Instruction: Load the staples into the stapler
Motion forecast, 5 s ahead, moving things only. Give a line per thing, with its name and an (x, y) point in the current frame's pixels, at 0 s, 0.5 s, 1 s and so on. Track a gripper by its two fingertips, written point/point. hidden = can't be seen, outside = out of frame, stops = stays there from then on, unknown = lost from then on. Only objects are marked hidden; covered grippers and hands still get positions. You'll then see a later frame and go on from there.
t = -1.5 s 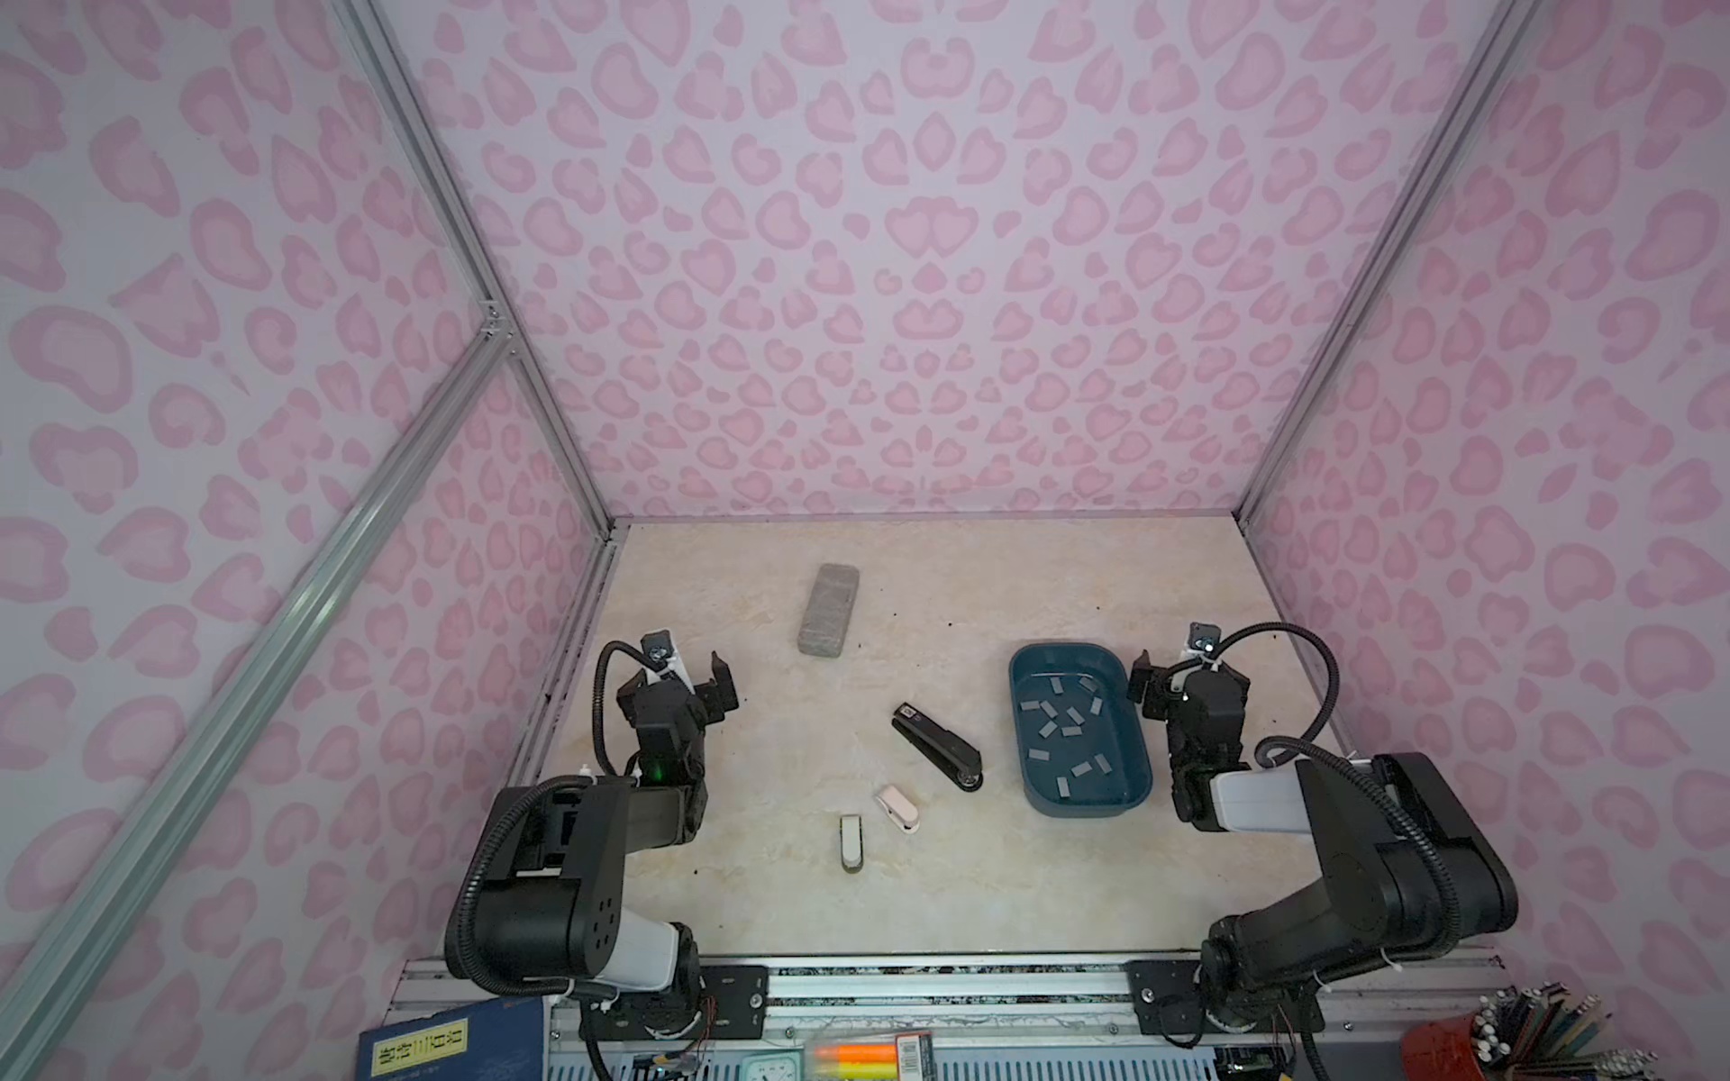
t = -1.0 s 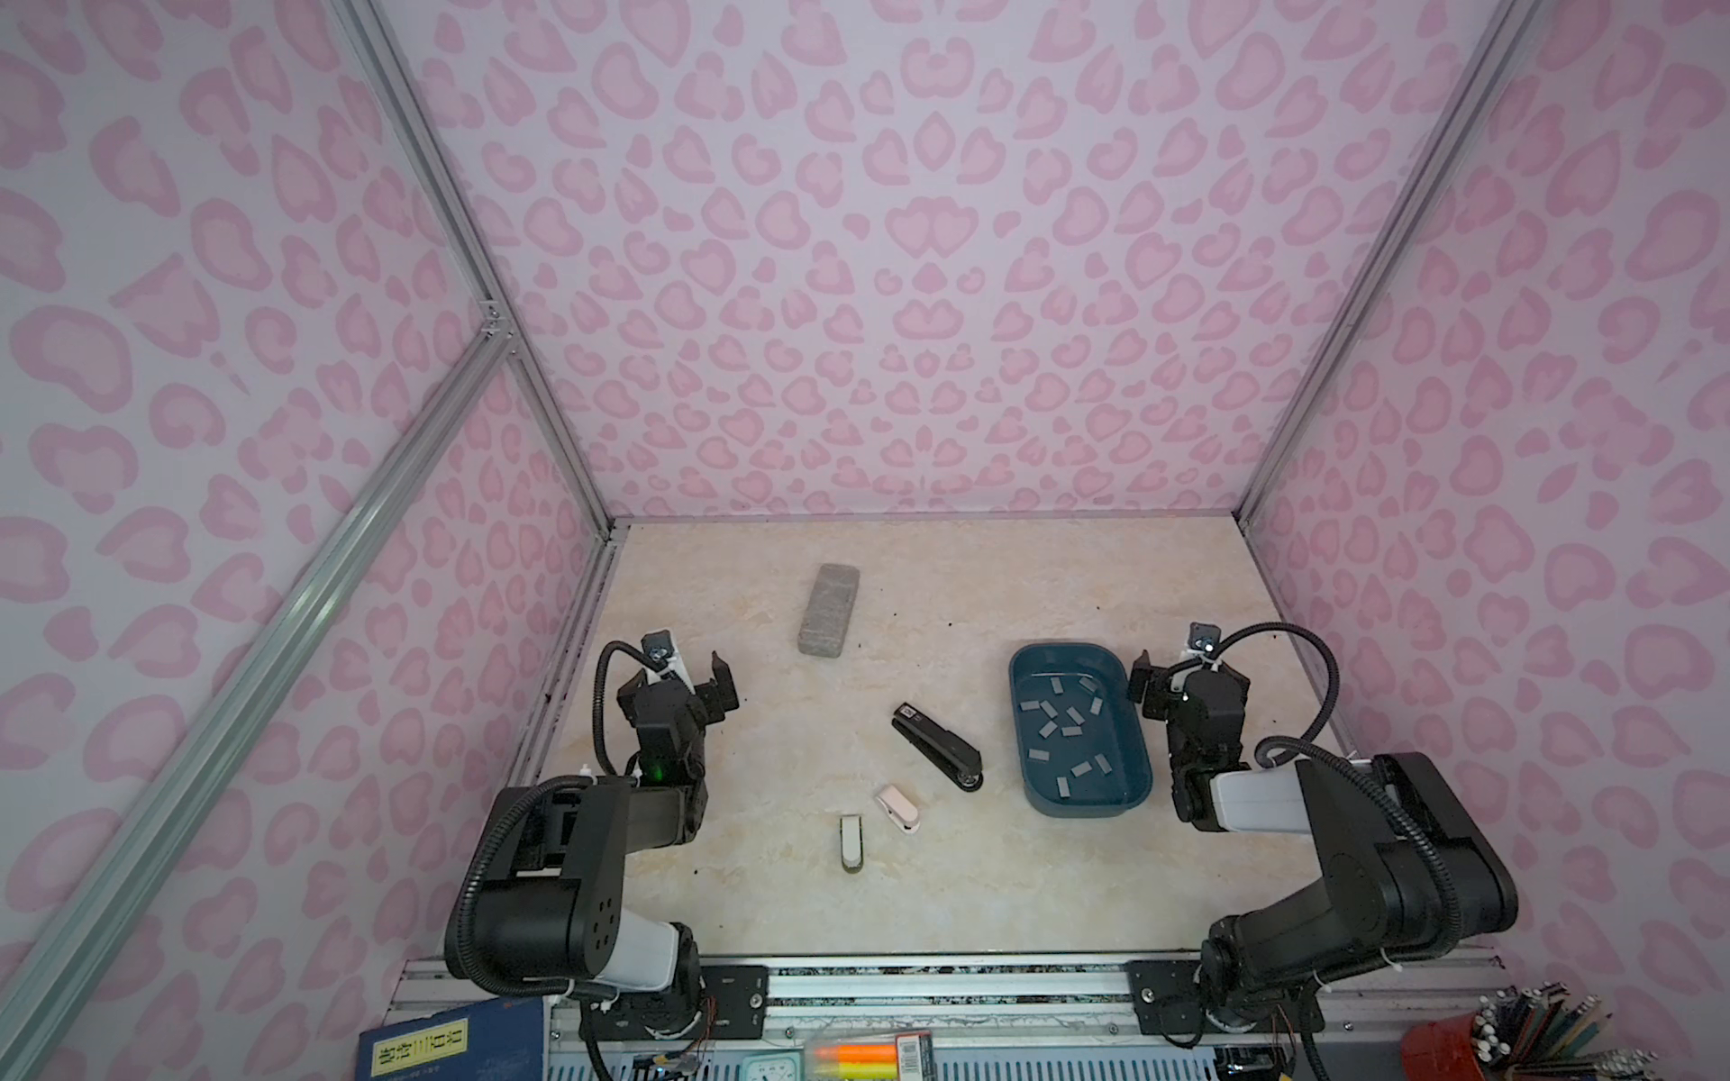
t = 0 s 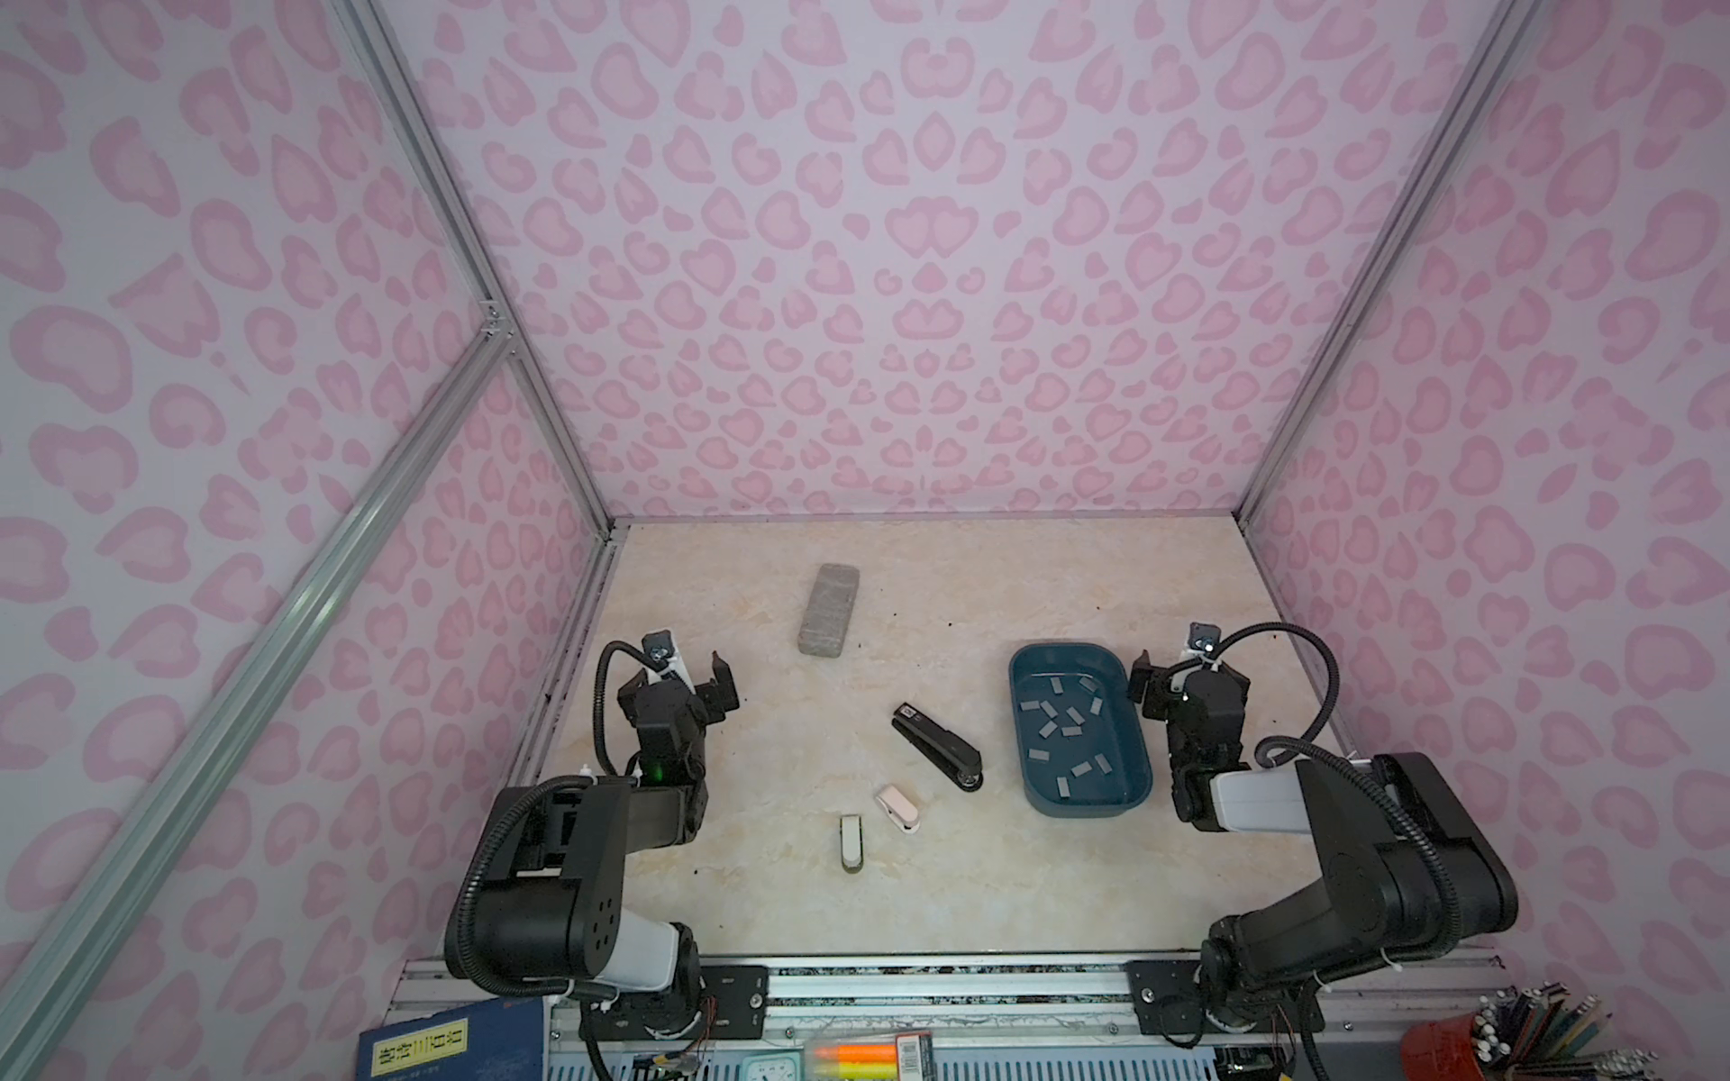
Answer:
robot's left gripper: (648, 671)/(715, 656) (626, 640)/(699, 621) (633, 594)/(703, 570) (592, 557)/(652, 517) (648, 504)/(711, 477) (819, 545)/(869, 594) (914, 608)/(927, 680) (970, 706)/(949, 762) (974, 734)/(953, 778) (966, 745)/(952, 773) (969, 751)/(961, 766)
robot's right gripper: (1147, 654)/(1217, 665) (1171, 624)/(1246, 644) (1172, 639)/(1228, 673) (1140, 619)/(1192, 643) (1102, 631)/(1157, 638) (1097, 644)/(1154, 649) (1092, 640)/(1148, 646) (1096, 637)/(1155, 643) stops

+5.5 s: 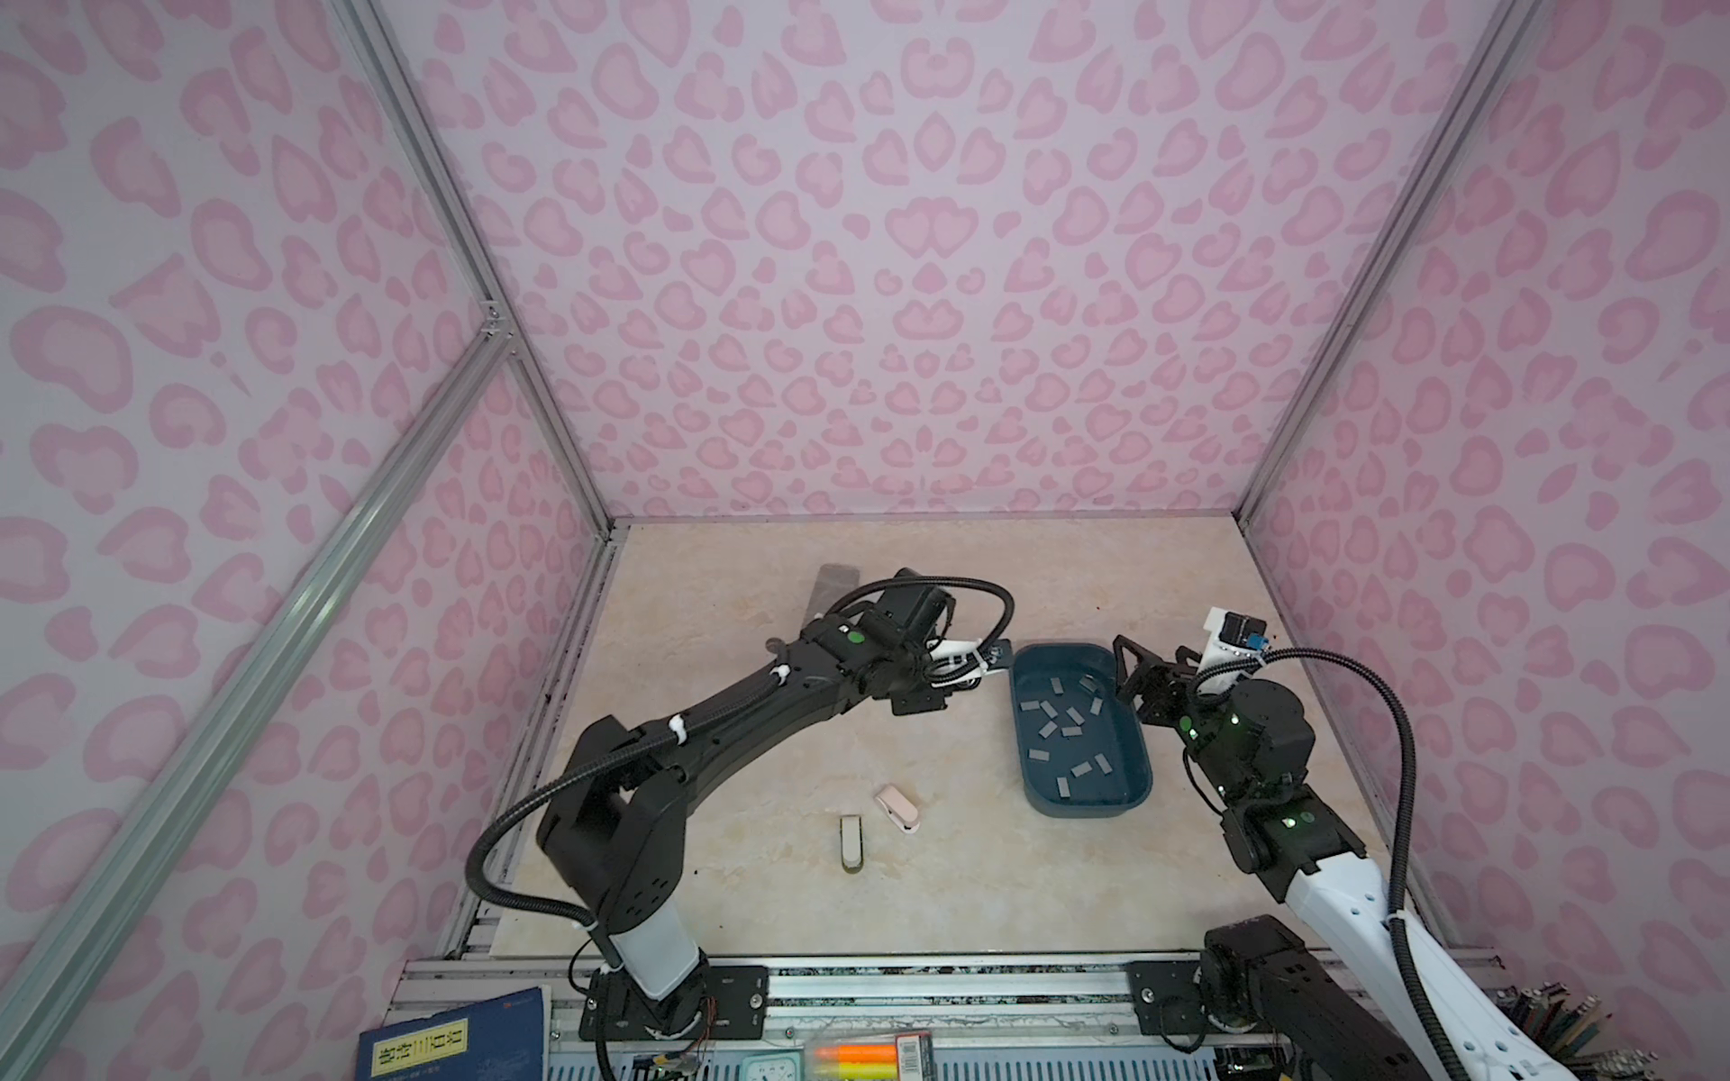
black stapler: (919, 681) (903, 651) (873, 700) (852, 716) (843, 703) (870, 705) (878, 711) (883, 712) (893, 729) stops
robot's left gripper: (948, 667)/(950, 687) (902, 618)/(916, 635) (872, 670)/(887, 684) (848, 684)/(864, 697) (840, 673)/(857, 685) (868, 672)/(884, 687) (879, 678)/(893, 694) (884, 678)/(898, 695) (897, 693)/(909, 711) (905, 702)/(916, 721) (905, 704)/(916, 724)
robot's right gripper: (1116, 639)/(1173, 649) (1067, 632)/(1109, 640) (993, 654)/(1032, 651) (965, 601)/(1009, 595) (1004, 611)/(1044, 605) (979, 661)/(1014, 656) (965, 680)/(993, 674) (940, 693)/(966, 686) (933, 689)/(954, 684) stops

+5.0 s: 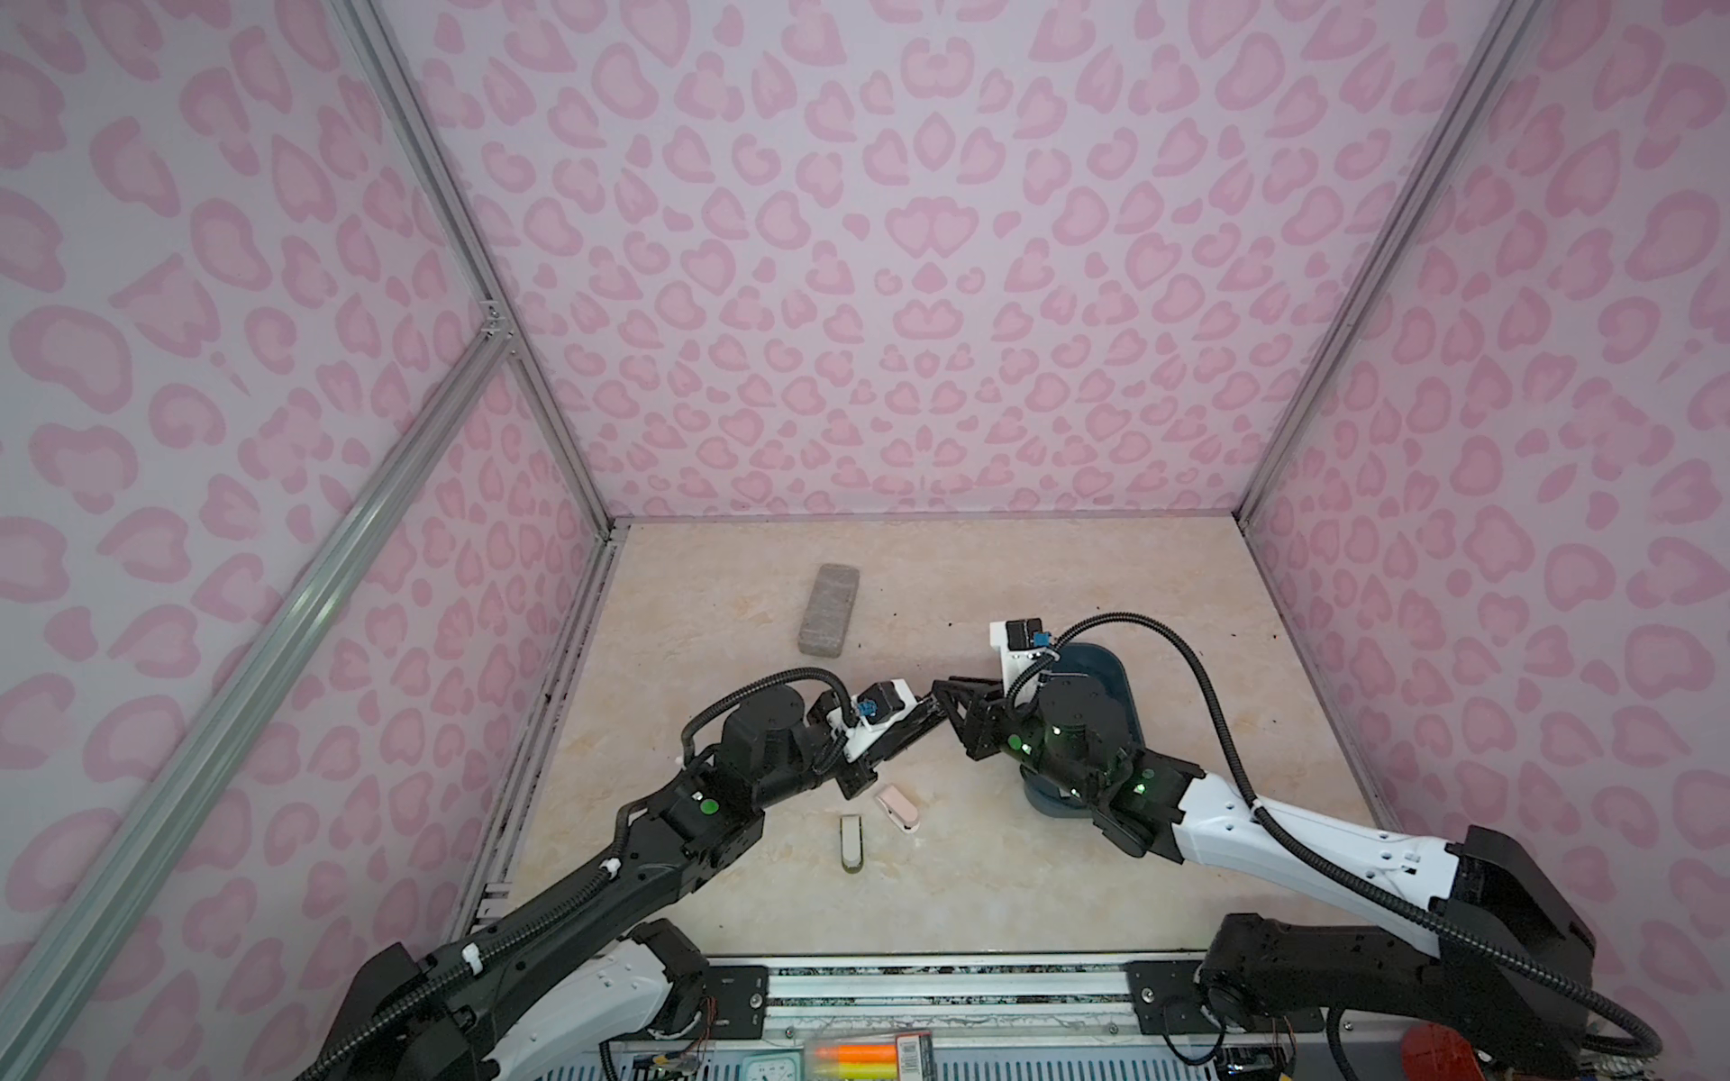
black stapler: (895, 738) (895, 734) (895, 725) (889, 729) (880, 741) (872, 752) (874, 759) stops
robot's left gripper: (905, 704)/(916, 724) (898, 703)/(909, 723) (898, 702)/(908, 722) (929, 631)/(936, 655) (890, 708)/(887, 731) (893, 738)/(886, 762) (897, 750)/(889, 774) (908, 757)/(899, 780) (908, 760)/(899, 783) (912, 762)/(903, 786) (903, 742)/(895, 768)
robot's right gripper: (937, 683)/(950, 680) (961, 675)/(972, 674) (973, 668)/(995, 664) (1004, 688)/(1035, 668) (987, 747)/(1016, 705) (943, 780)/(964, 729) (916, 798)/(927, 756) (911, 793)/(919, 764) (907, 785)/(913, 768) (903, 785)/(910, 763) (912, 772)/(917, 759)

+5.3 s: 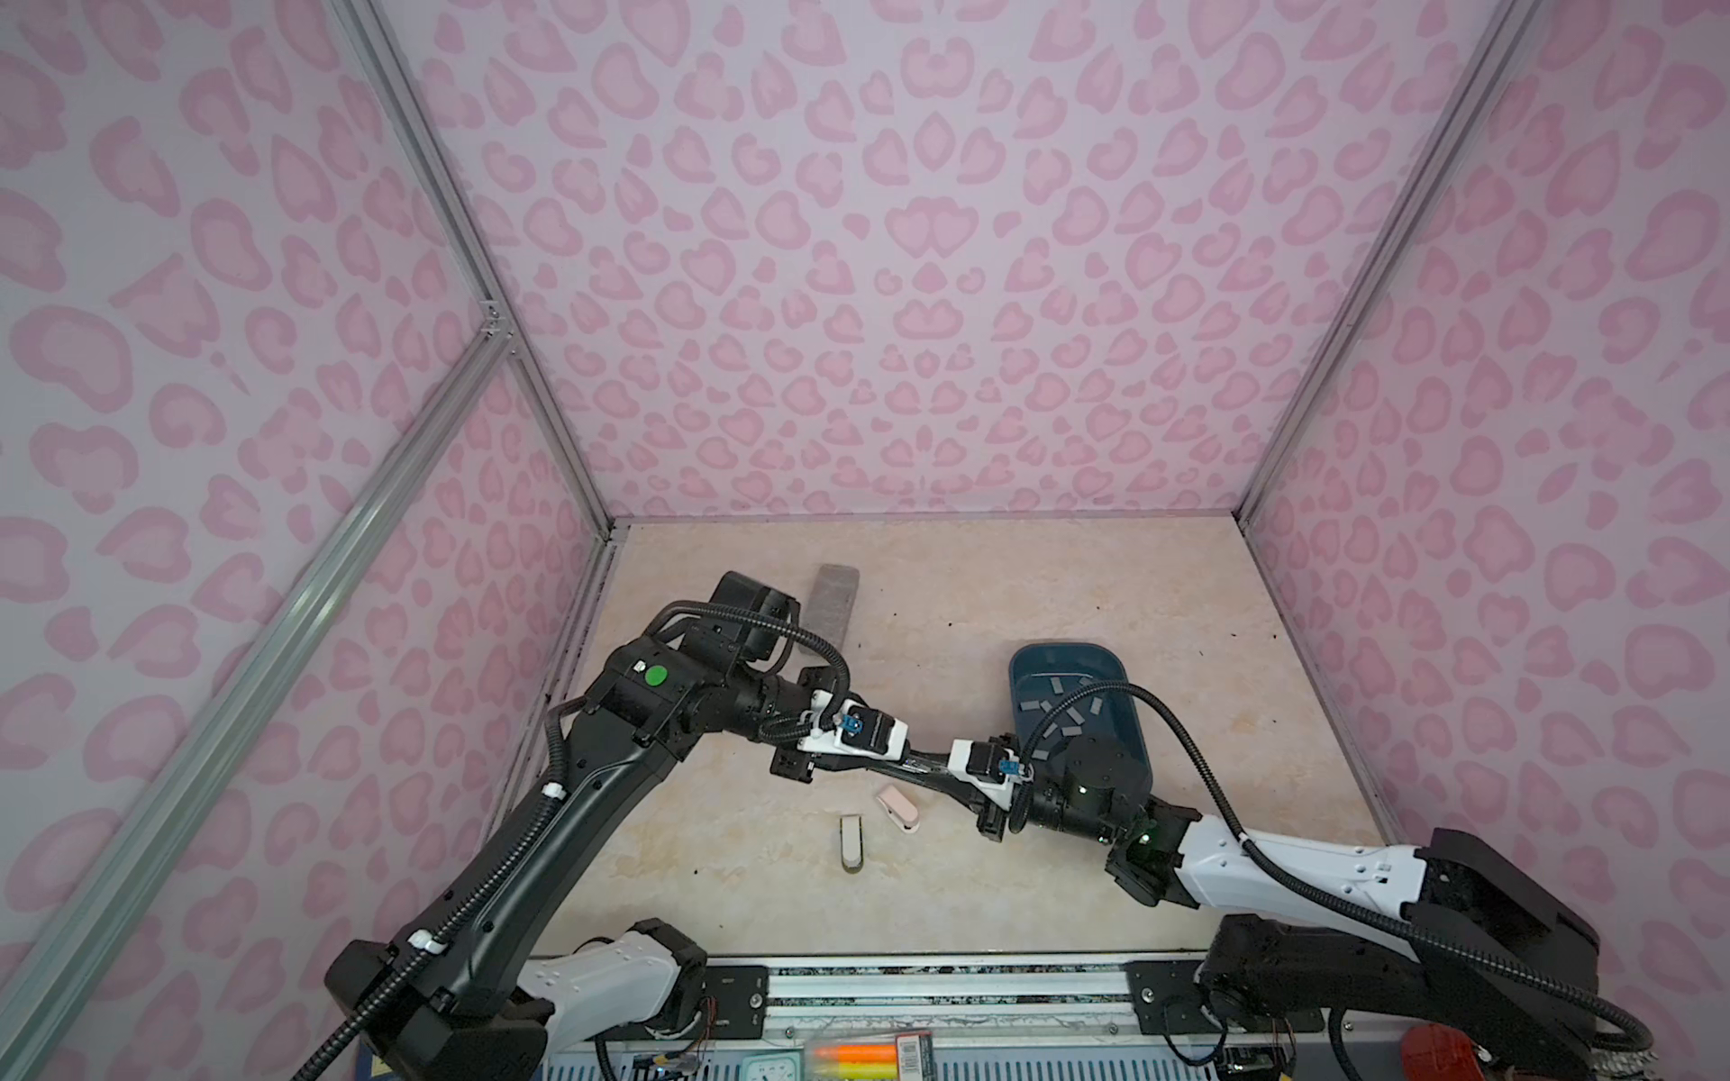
black stapler: (881, 762) (900, 757) (906, 749) (907, 748) (923, 728) (961, 692) (981, 679) (968, 700) (946, 708) (930, 706) (928, 707)
robot's left gripper: (894, 738)/(886, 764) (869, 718)/(865, 745) (834, 693)/(833, 718) (818, 669)/(818, 704) (789, 617)/(815, 696) (672, 519)/(746, 529) (680, 658)/(721, 613) (701, 663)/(746, 629) (680, 663)/(730, 634) stops
robot's right gripper: (918, 770)/(920, 759) (937, 772)/(940, 762) (954, 772)/(958, 762) (969, 772)/(972, 762) (975, 769)/(979, 759) (1004, 705)/(1011, 699) (1021, 703)/(1029, 701) (992, 728)/(1000, 726) (961, 738)/(969, 735) (951, 752)/(959, 750) (948, 744)/(957, 742)

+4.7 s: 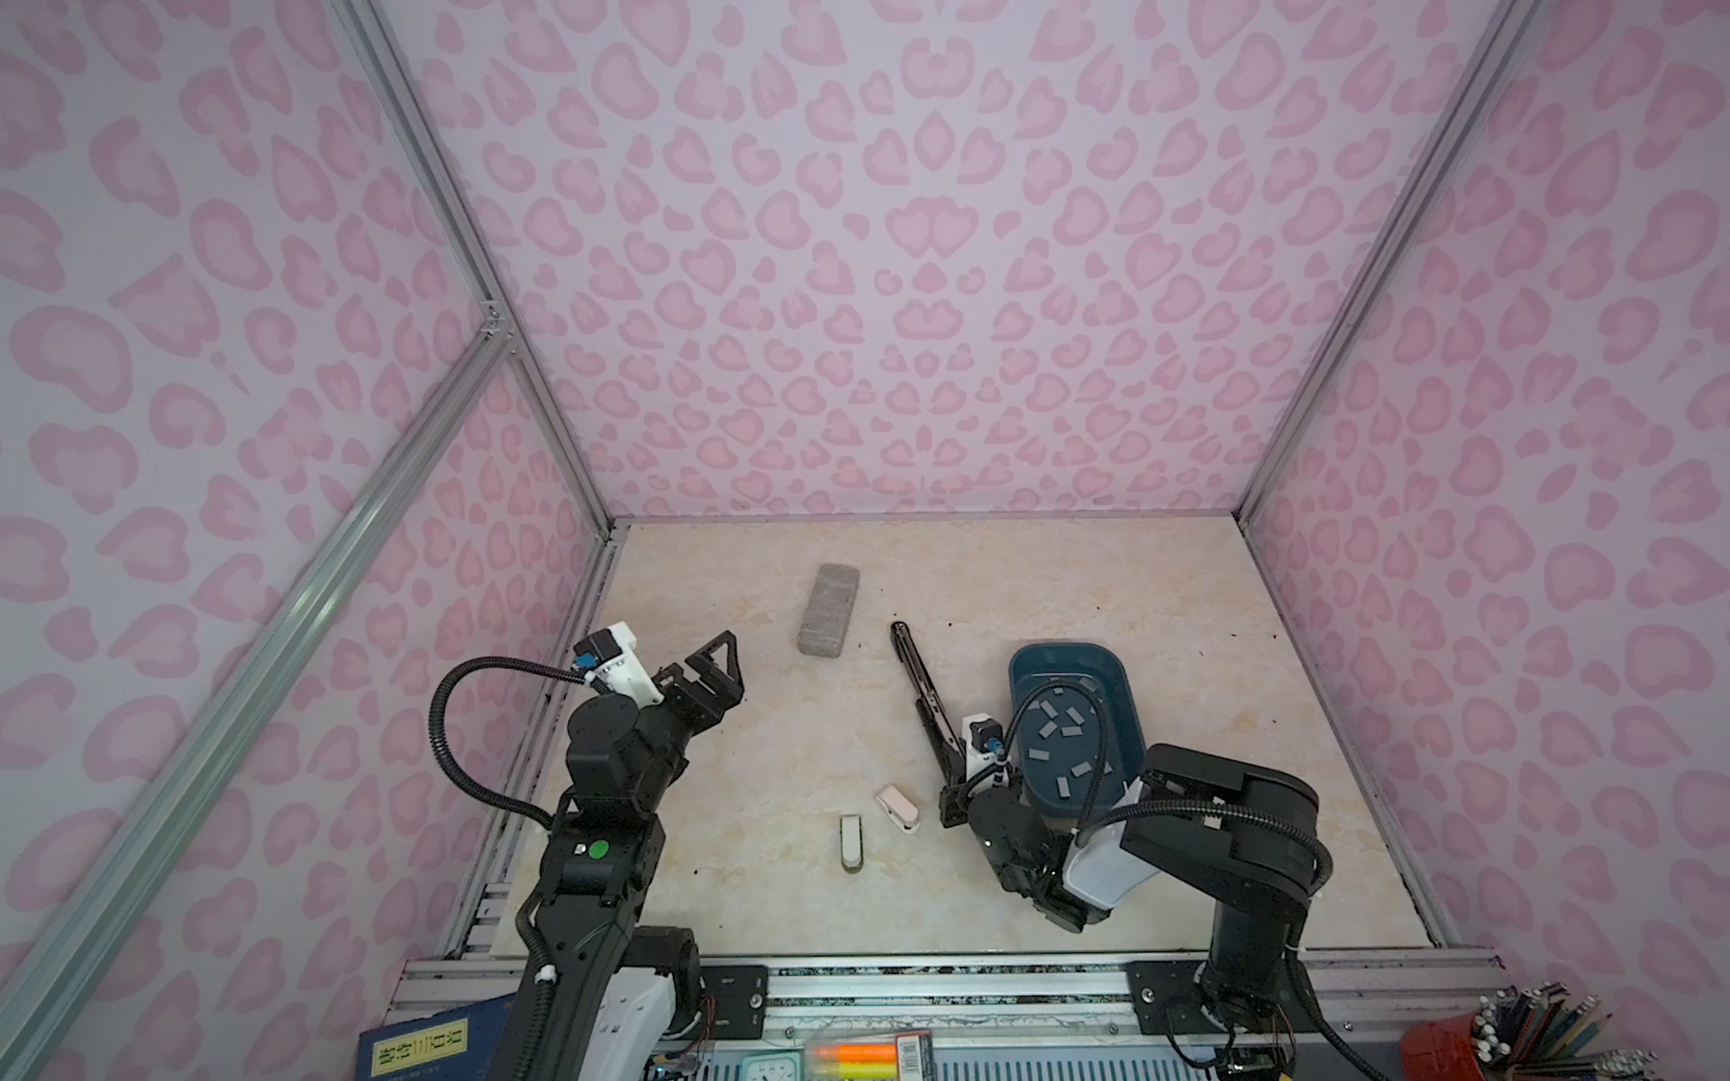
robot's left gripper: (679, 665)/(729, 635) (679, 665)/(730, 636) (680, 666)/(730, 636) (675, 665)/(727, 635) (692, 636)/(751, 619) (736, 631)/(801, 633) (780, 562)/(845, 587) (848, 615)/(871, 667) (904, 718)/(893, 770) (922, 755)/(905, 791) (918, 776)/(897, 814)
robot's right gripper: (947, 745)/(955, 743) (941, 740)/(963, 736) (933, 723)/(973, 713) (984, 687)/(1021, 676) (1022, 685)/(1055, 677) (1006, 667)/(1042, 657) (1024, 662)/(1064, 653) (1037, 662)/(1079, 653) (1067, 654)/(1124, 647) (1092, 650)/(1150, 646) (1095, 655)/(1153, 652)

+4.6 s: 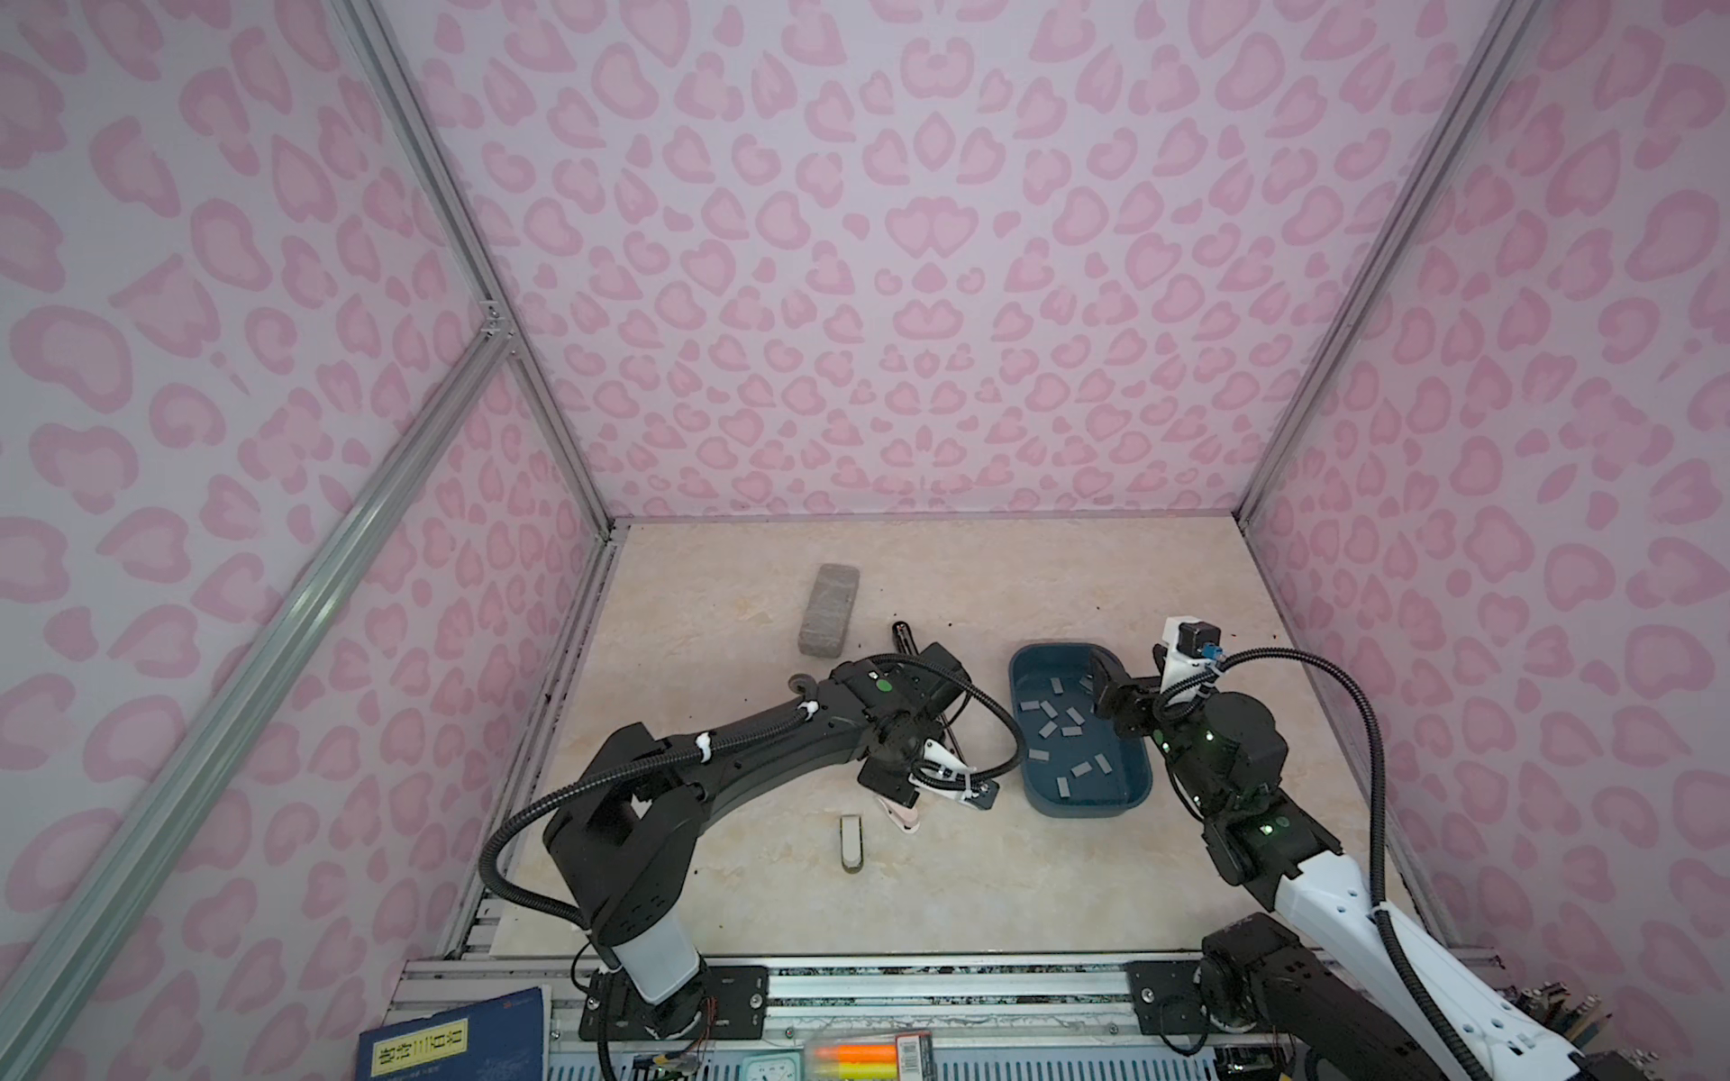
small pink stapler: (898, 805) hidden hidden hidden hidden hidden (888, 724) stops
robot's left gripper: (923, 757)/(906, 793) (916, 780)/(894, 817) (915, 804)/(899, 829) (913, 806)/(897, 831) (913, 784)/(903, 799) (904, 708)/(899, 726) (873, 707)/(874, 725) (901, 720)/(902, 739) stops
robot's right gripper: (1092, 652)/(1150, 648) (1096, 655)/(1155, 653) (1098, 659)/(1157, 658) (1098, 660)/(1157, 660) (1105, 660)/(1165, 663) (1087, 663)/(1140, 664) (1005, 688)/(1053, 674) (940, 717)/(980, 696) (921, 729)/(956, 706) stops

